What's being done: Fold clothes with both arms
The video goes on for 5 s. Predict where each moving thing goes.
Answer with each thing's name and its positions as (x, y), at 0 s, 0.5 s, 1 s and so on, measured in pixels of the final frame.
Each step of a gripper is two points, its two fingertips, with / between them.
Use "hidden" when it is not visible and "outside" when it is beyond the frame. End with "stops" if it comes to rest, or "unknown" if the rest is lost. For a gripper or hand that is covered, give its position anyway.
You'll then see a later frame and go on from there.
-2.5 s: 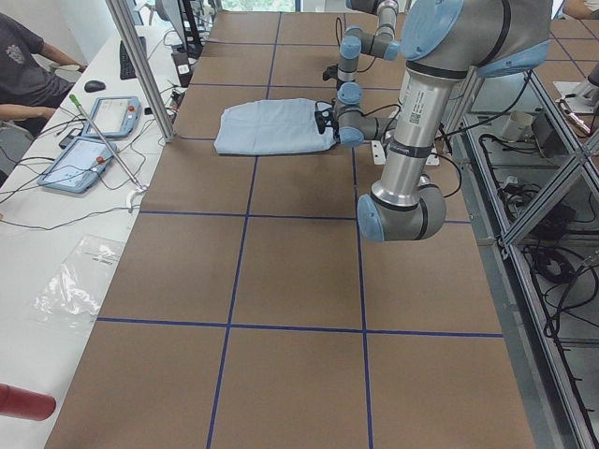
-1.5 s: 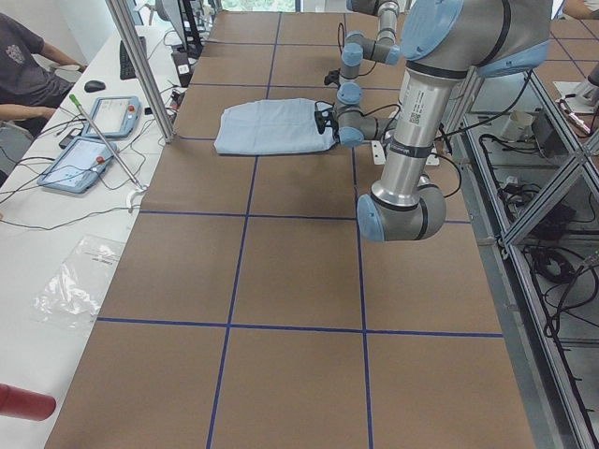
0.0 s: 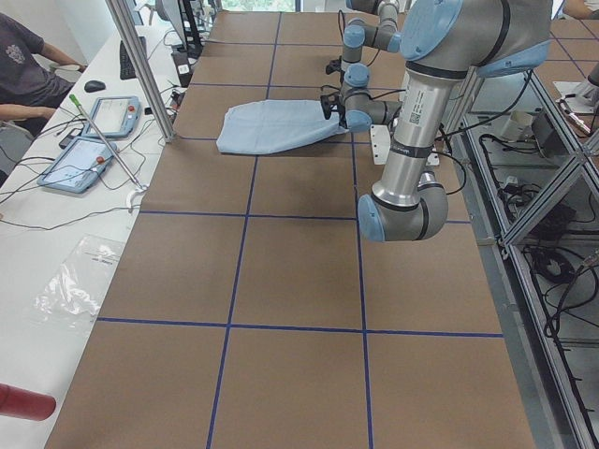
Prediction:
light blue shirt: (279, 126) (290, 128) (302, 130) (313, 132) (306, 134) (302, 133) stops
robot's left gripper: (341, 124)/(341, 124) (359, 113)/(359, 113) (372, 101)/(372, 100) (354, 110)/(354, 110) (323, 118)/(323, 118) (305, 124)/(305, 124) (284, 124)/(284, 124) (278, 129)/(278, 129) (277, 131)/(277, 129) (276, 139)/(271, 121) (267, 150)/(261, 129)
robot's right gripper: (346, 110)/(346, 109) (360, 102)/(360, 101) (372, 91)/(372, 91) (354, 94)/(355, 94) (327, 98)/(327, 98) (301, 97)/(301, 96) (291, 98)/(291, 98) (287, 102)/(287, 102) (283, 102)/(285, 102) (277, 105)/(290, 100) (296, 121)/(307, 113)

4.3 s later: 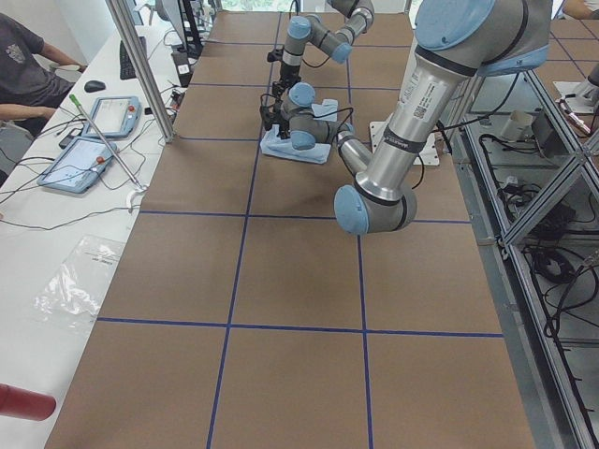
robot's left gripper: (278, 135)/(275, 125) (272, 143)/(266, 122) (264, 158)/(257, 137) (261, 162)/(254, 140) (260, 161)/(253, 139) (257, 165)/(252, 142) (239, 195)/(239, 170) (203, 246)/(214, 220) (186, 291)/(207, 268) (195, 314)/(215, 289) (221, 327)/(239, 299)
robot's right gripper: (279, 104)/(287, 101) (287, 113)/(300, 107) (298, 129)/(307, 119) (286, 136)/(292, 124) (259, 133)/(265, 121) (245, 118)/(250, 106) (235, 72)/(239, 62) (248, 38)/(247, 28) (259, 32)/(258, 22) (269, 28)/(269, 18) (277, 19)/(279, 12)

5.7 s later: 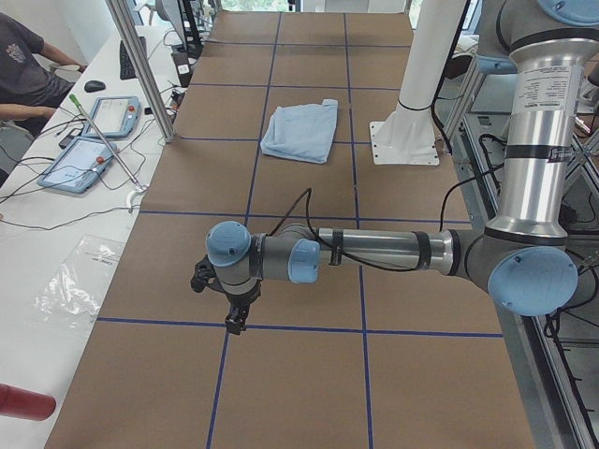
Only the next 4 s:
robot's right gripper: (292, 12)/(294, 6) (297, 3)/outside stops

